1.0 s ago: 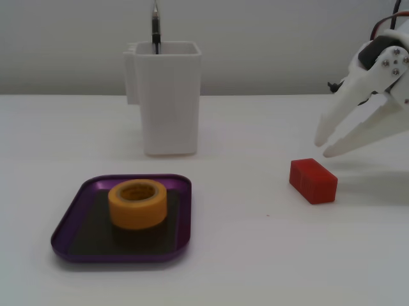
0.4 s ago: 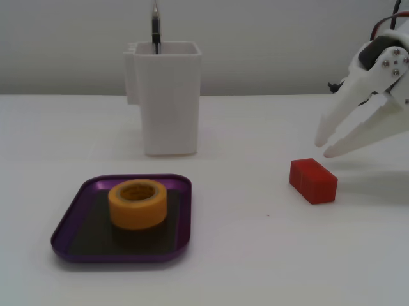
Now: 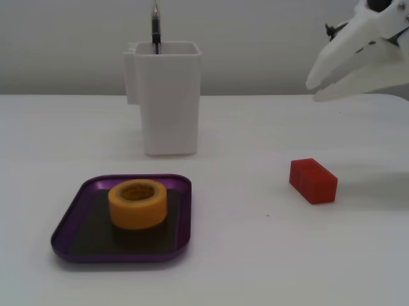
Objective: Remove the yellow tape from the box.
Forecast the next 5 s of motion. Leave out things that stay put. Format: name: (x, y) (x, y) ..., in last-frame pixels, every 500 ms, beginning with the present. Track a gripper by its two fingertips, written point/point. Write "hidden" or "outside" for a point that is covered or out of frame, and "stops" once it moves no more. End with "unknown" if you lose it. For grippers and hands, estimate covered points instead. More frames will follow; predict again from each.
yellow tape roll: (137, 204) (137, 204) (137, 204) (134, 187) (131, 170) (128, 152) (167, 89) (202, 147) (226, 170) (235, 187) (235, 187)
white robot gripper: (309, 87)/(314, 99) (282, 98)/(309, 112) (180, 152)/(220, 158) (166, 153)/(199, 160) (153, 154)/(178, 163) (139, 155)/(158, 165) (175, 88)/(198, 103) (210, 146)/(232, 154) (233, 170)/(252, 177) (244, 184)/(265, 189) (217, 90)/(255, 103)

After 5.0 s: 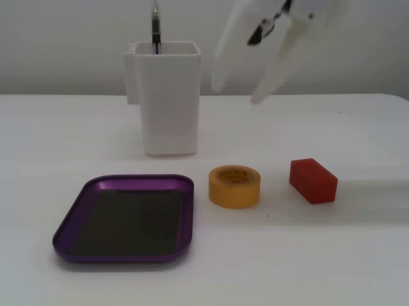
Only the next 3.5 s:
red block: (313, 181) (313, 181) (312, 181) (308, 182) (304, 183) stops
white robot gripper: (217, 90)/(255, 103) (266, 125)/(298, 141) (306, 153)/(332, 170) (315, 154)/(333, 168) (324, 155)/(333, 166) (327, 156)/(334, 165) stops

